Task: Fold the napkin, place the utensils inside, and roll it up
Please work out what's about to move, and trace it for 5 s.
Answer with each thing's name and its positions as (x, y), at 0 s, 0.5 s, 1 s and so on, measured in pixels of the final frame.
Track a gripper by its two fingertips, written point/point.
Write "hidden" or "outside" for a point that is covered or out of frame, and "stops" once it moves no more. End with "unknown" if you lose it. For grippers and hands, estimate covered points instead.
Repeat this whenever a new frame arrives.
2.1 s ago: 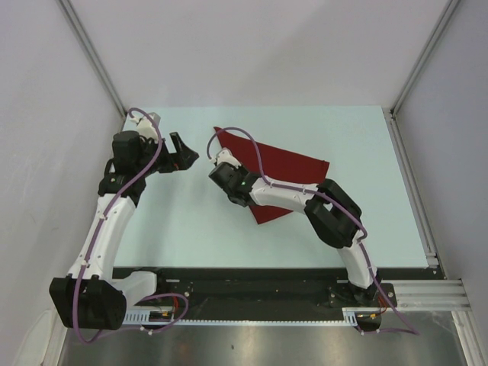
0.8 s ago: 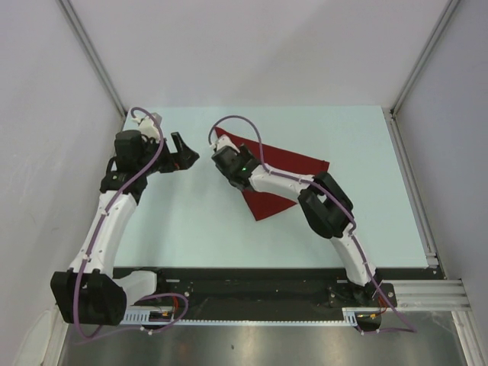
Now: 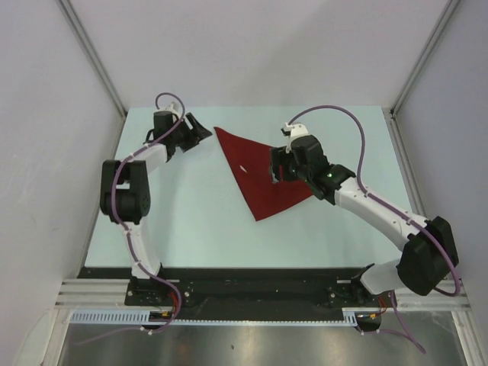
dark red cloth napkin: (268, 171) (268, 171) (268, 171) (268, 172) (268, 172) (273, 177) (274, 180) stops
robot's left gripper: (199, 142)/(211, 134) (210, 131)/(218, 124) (216, 131)/(221, 125) (218, 130)/(218, 130) (220, 134)/(220, 134) (240, 148)/(240, 148) (250, 178)/(250, 178) (262, 189)/(262, 189) (262, 201)/(262, 201) (258, 204)/(267, 204) (234, 161)/(249, 160)
robot's right gripper: (270, 170)/(288, 165) (271, 169)/(289, 165) (271, 171)/(289, 168) (270, 172)/(287, 170) (269, 174)/(287, 172) (275, 184)/(292, 181) (280, 190)/(298, 188) (279, 192)/(296, 190) (278, 192)/(296, 191) (277, 193)/(295, 192) (296, 200)/(311, 206)

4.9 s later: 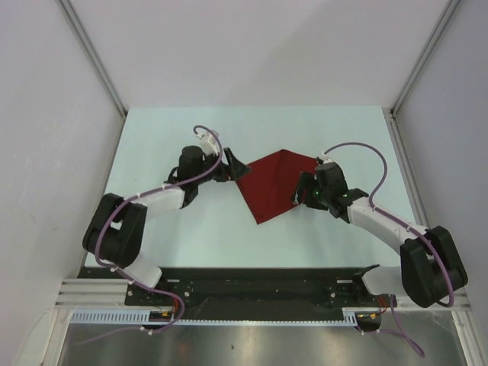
robot's left gripper: (236, 170)/(250, 169) (228, 168)/(241, 165) (236, 173)/(241, 171) (235, 193)/(235, 193) (224, 199)/(238, 192) (214, 194)/(231, 187) (209, 193)/(226, 186) (209, 190)/(226, 183) (208, 189)/(225, 183) (206, 184)/(223, 177) (206, 181)/(222, 175)
robot's right gripper: (291, 198)/(308, 201) (299, 203)/(312, 210) (298, 189)/(309, 197) (301, 178)/(312, 185) (293, 187)/(309, 190) (262, 223)/(274, 227) (261, 227)/(273, 232) (264, 226)/(275, 231) (268, 227)/(272, 228) (270, 226)/(270, 226) (279, 218)/(279, 218)

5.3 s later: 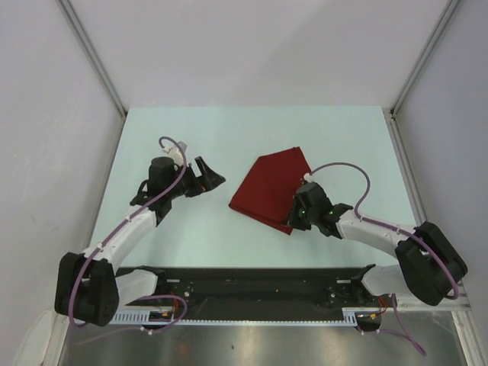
robot's left gripper: (207, 185)/(223, 179) (220, 199)/(235, 194) (231, 209)/(241, 205) (241, 211)/(241, 211) (243, 208)/(243, 208) (243, 208)/(243, 208) (235, 207)/(246, 202) (213, 212)/(228, 208) (218, 210)/(233, 210) (232, 222)/(244, 223) (245, 213)/(255, 212)
robot's right gripper: (283, 223)/(283, 223) (289, 227)/(289, 227) (288, 220)/(299, 222) (267, 218)/(280, 211) (253, 226)/(263, 214) (254, 224)/(262, 214) (258, 219)/(258, 219) (252, 219)/(252, 219) stops

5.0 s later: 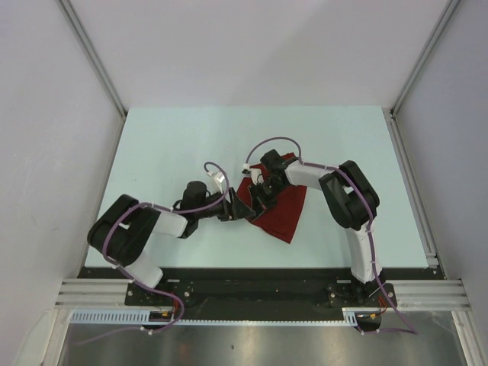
dark red cloth napkin: (274, 198) (274, 198) (274, 197) (274, 197) (274, 197) (275, 196) (275, 200) (272, 205) stops
robot's left gripper: (245, 213)/(255, 212) (247, 211)/(256, 210) (247, 210)/(256, 208) (247, 209)/(256, 207) (247, 209)/(256, 207) (246, 209)/(256, 207) (236, 202)/(248, 200) (218, 199)/(233, 198) (223, 213)/(237, 213) (228, 214)/(240, 214) (236, 215)/(236, 215)
robot's right gripper: (253, 220)/(253, 220) (252, 219)/(252, 219) (262, 220)/(268, 219) (270, 226)/(280, 219) (265, 230)/(276, 220) (268, 226)/(275, 220) (266, 230)/(267, 230) (263, 235)/(264, 234) stops

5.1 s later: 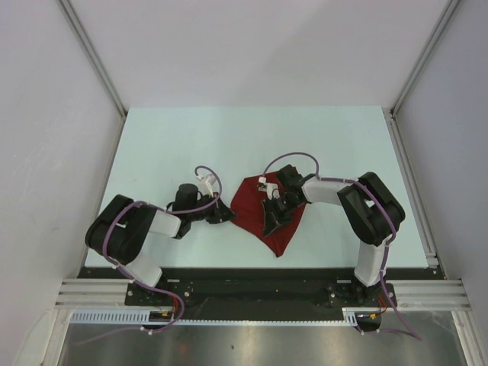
robot's left gripper: (236, 215)/(236, 215) (236, 215)/(236, 215) (236, 214)/(236, 214) (235, 213)/(235, 213) (235, 211)/(235, 211) (234, 208)/(234, 208) (234, 208)/(234, 208) (234, 206)/(234, 206) (234, 206)/(234, 206) (234, 205)/(234, 205) (233, 203)/(236, 202)
robot's right gripper: (264, 235)/(265, 235) (259, 234)/(270, 227) (266, 246)/(279, 236) (271, 251)/(277, 247) (273, 246)/(273, 246) (279, 242)/(279, 242) (278, 242)/(280, 242) (267, 231)/(282, 223) (251, 226)/(264, 213) (249, 229)/(259, 218) (253, 223)/(254, 221)

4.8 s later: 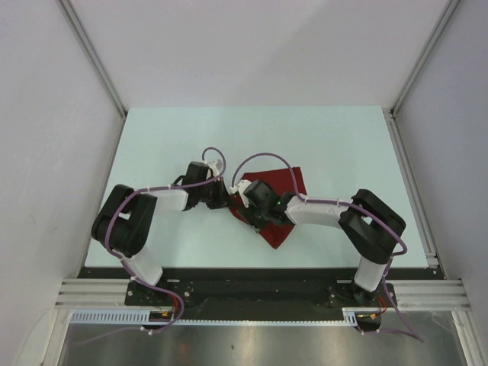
dark red cloth napkin: (271, 203) (268, 202) (265, 205) (264, 207) (262, 209) (263, 209) (263, 208) (264, 206) (262, 209) stops
robot's left gripper: (235, 205)/(235, 205) (225, 193)/(236, 191) (218, 205)/(233, 202) (218, 210)/(232, 207) (227, 207)/(228, 207) (228, 208)/(228, 208) (228, 208)/(228, 208) (228, 208)/(228, 208) (217, 195)/(232, 191) (209, 208)/(224, 205) (217, 208)/(227, 207)
robot's right gripper: (251, 226)/(258, 219) (252, 223)/(254, 222) (249, 228)/(250, 227) (248, 230)/(249, 230) (249, 231)/(250, 231) (251, 226)/(261, 221) (243, 236)/(252, 224) (249, 228)/(253, 222) (248, 226)/(250, 224) (245, 232)/(246, 230) (246, 230)/(247, 230)

